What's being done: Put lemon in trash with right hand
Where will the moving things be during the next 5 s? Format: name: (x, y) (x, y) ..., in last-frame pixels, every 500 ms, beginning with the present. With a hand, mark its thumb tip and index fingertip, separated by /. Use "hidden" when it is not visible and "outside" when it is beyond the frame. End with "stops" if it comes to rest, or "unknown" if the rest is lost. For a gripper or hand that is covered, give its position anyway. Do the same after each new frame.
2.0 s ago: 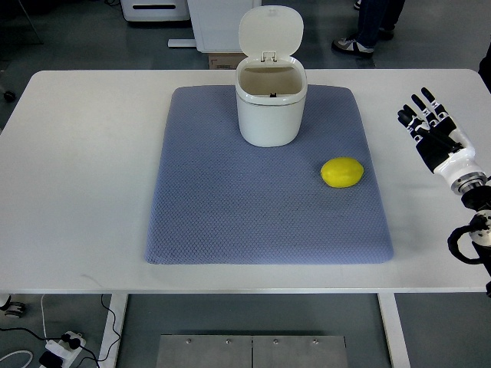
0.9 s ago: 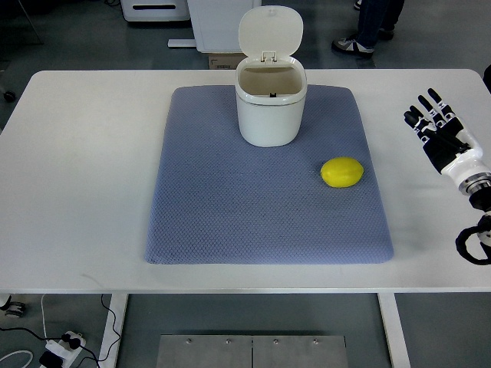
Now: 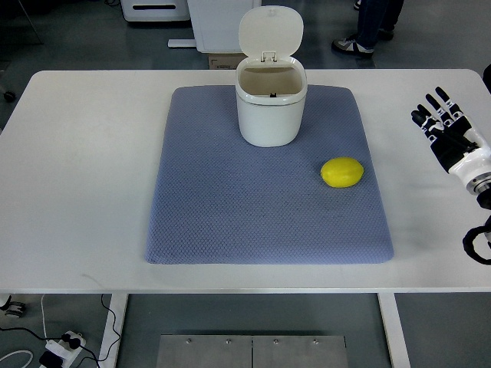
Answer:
black and white robot hand: (413, 113)/(437, 88) (424, 113)/(449, 83) (444, 101)/(464, 65) (444, 102)/(456, 55) (437, 113)/(440, 59) (427, 124)/(422, 66) (404, 140)/(388, 76) (373, 157)/(348, 94) (359, 174)/(327, 115) (356, 187)/(321, 133) (350, 194)/(317, 148)

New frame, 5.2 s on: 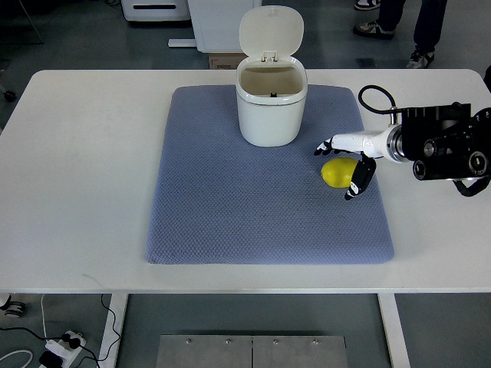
yellow lemon: (342, 173) (341, 172) (341, 172) (342, 175) (346, 139) (350, 103) (308, 58) (287, 49) (270, 48) (272, 63) hidden
black and white robot hand: (347, 198)/(315, 154) (345, 182)/(320, 153) (344, 185)/(321, 160) (341, 187)/(324, 165) (345, 152)/(329, 128) (347, 116)/(332, 90) (302, 69)/(294, 39) (280, 56)/(279, 28) (262, 52)/(268, 25) (265, 67)/(272, 43) (264, 71)/(273, 40)

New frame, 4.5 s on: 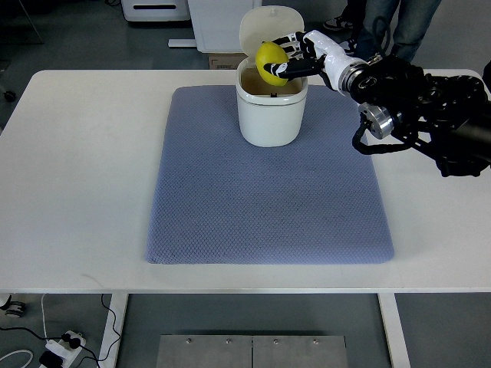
black and white robot hand: (265, 67)/(272, 43) (264, 71)/(273, 40) (263, 75)/(275, 36) (267, 75)/(276, 35) (296, 59)/(289, 38) (340, 49)/(340, 23) (358, 44)/(387, 4) (371, 44)/(407, 11) (388, 52)/(421, 33) (404, 70)/(429, 61) (397, 85)/(420, 78)

